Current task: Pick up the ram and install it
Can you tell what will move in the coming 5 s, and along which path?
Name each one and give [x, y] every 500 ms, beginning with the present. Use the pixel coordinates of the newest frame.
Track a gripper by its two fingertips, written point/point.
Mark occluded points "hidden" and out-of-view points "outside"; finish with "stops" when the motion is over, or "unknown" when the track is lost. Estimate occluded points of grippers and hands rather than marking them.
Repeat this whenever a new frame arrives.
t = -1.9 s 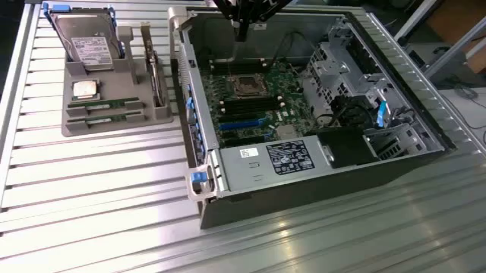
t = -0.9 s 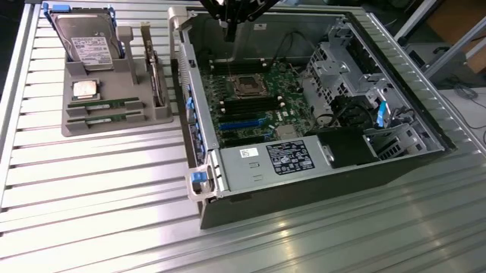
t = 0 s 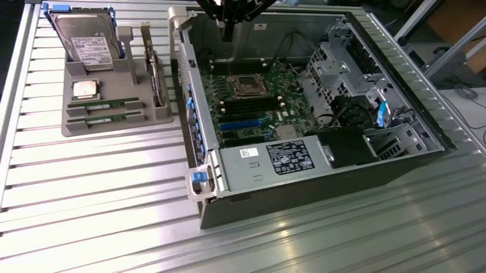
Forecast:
black robot gripper: [224, 41]/[229, 41] [223, 41]/[227, 41] [222, 41]/[226, 41] [221, 41]/[225, 41] [220, 41]/[224, 41] [218, 41]/[222, 41] [216, 41]/[220, 41] [213, 41]/[218, 41] [211, 41]/[216, 41] stops

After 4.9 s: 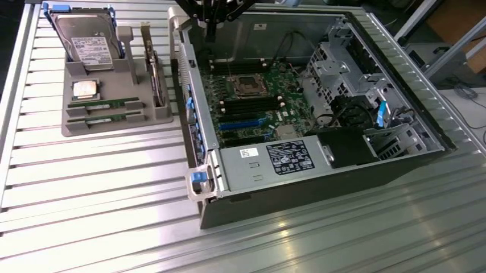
black robot gripper: [208, 42]/[213, 42] [206, 42]/[211, 42] [204, 42]/[209, 42] [202, 42]/[207, 42] [200, 42]/[205, 42] [198, 42]/[203, 42] [197, 42]/[202, 42] [196, 42]/[200, 42] [194, 42]/[199, 42] stops

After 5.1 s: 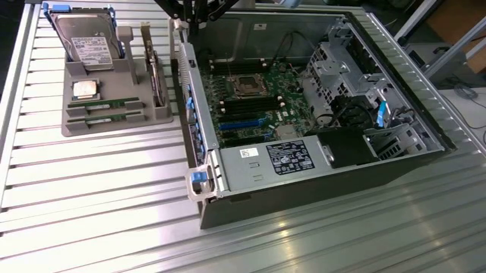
black robot gripper: [191, 42]/[195, 42] [190, 42]/[194, 42] [188, 42]/[192, 42] [186, 42]/[191, 42] [185, 42]/[190, 42] [183, 42]/[188, 42] [181, 42]/[186, 42] [179, 42]/[183, 42] [177, 42]/[181, 42] [174, 42]/[179, 42] [172, 42]/[177, 42]

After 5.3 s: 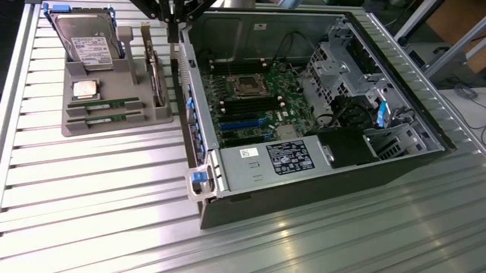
black robot gripper: [171, 42]/[175, 42] [168, 42]/[173, 42] [165, 42]/[170, 42] [162, 43]/[167, 43] [159, 43]/[164, 43] [157, 43]/[161, 43] [154, 43]/[158, 43] [151, 43]/[155, 43] [148, 43]/[152, 43] [145, 43]/[150, 43] [143, 43]/[147, 43]

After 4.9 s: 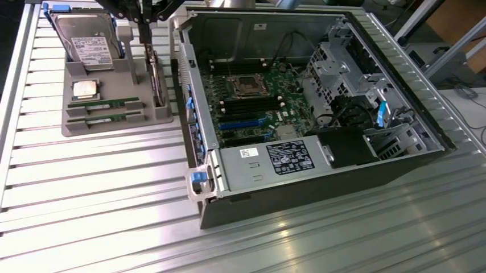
black robot gripper: [144, 43]/[148, 43] [140, 43]/[145, 43] [137, 43]/[142, 43] [133, 43]/[137, 43] [127, 43]/[132, 43] [123, 43]/[127, 43] [118, 43]/[123, 43] stops

